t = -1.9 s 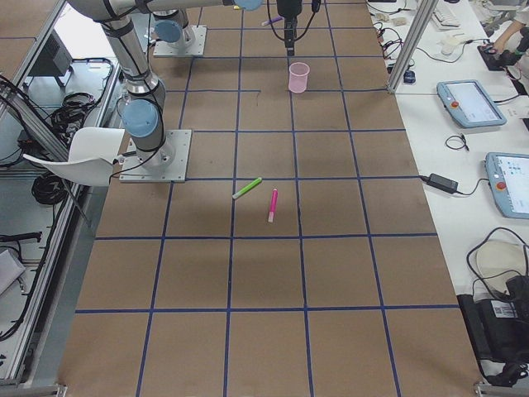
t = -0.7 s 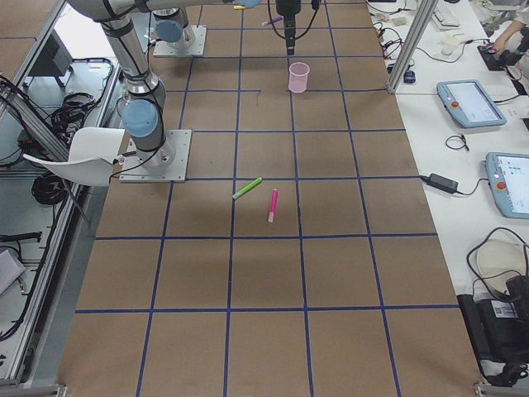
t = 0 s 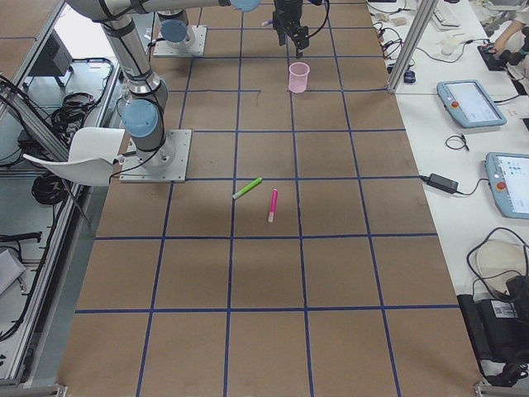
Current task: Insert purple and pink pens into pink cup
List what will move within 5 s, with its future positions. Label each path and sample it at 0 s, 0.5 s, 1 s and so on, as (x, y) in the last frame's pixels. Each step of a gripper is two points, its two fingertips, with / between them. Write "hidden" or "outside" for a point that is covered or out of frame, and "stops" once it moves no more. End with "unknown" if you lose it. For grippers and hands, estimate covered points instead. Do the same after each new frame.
pink pen: (273, 205) (273, 205) (273, 205) (273, 205) (273, 205) (273, 205) (273, 205) (273, 206) (276, 189) (280, 159) (284, 129)
purple pen: (272, 21) (272, 21) (272, 21) (272, 21) (272, 21) (272, 21) (272, 21) (272, 21) (273, 17) (276, 11) (278, 5)
left gripper: (282, 45)/(299, 58) (279, 78)/(303, 88) (272, 120)/(299, 128) (262, 169)/(288, 173) (260, 187)/(285, 189) (263, 191)/(285, 193) (265, 195)/(284, 196) (270, 197)/(280, 197) (274, 180)/(280, 180) (277, 149)/(283, 148) (280, 118)/(286, 117)

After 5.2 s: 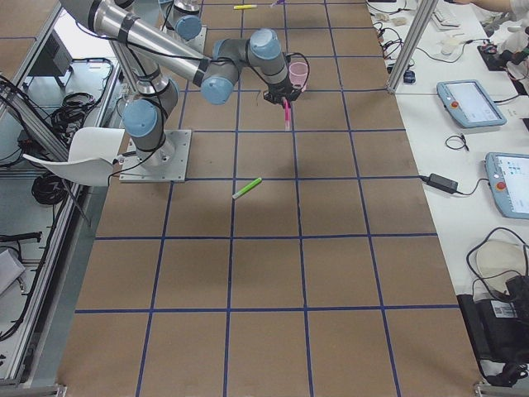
pink pen: (286, 114) hidden hidden hidden hidden hidden hidden hidden (299, 74) stops
left gripper: (282, 103)/(288, 102) (282, 78)/(287, 77) (281, 53)/(286, 52) (284, 42)/(290, 42) (289, 44)/(298, 44) (295, 46)/(306, 46) (297, 42)/(311, 43) (295, 33)/(313, 34) (293, 23)/(316, 25) (290, 35)/(312, 39) (287, 47)/(309, 53)

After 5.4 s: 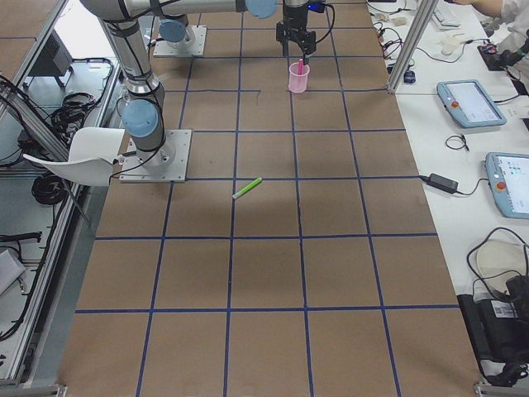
purple pen: hidden hidden (312, 47) (310, 52) (306, 62) (304, 66) (301, 70) stops
left gripper: (285, 55)/(306, 64) (286, 52)/(298, 62) (287, 49)/(291, 61) (288, 49)/(288, 61) (289, 50)/(290, 63) stops
right gripper: outside outside (318, 35)/(320, 37) (317, 39)/(319, 42) (314, 48)/(316, 51) (313, 48)/(315, 52) (312, 46)/(315, 52) (313, 36)/(316, 43) (316, 20)/(318, 26) stops

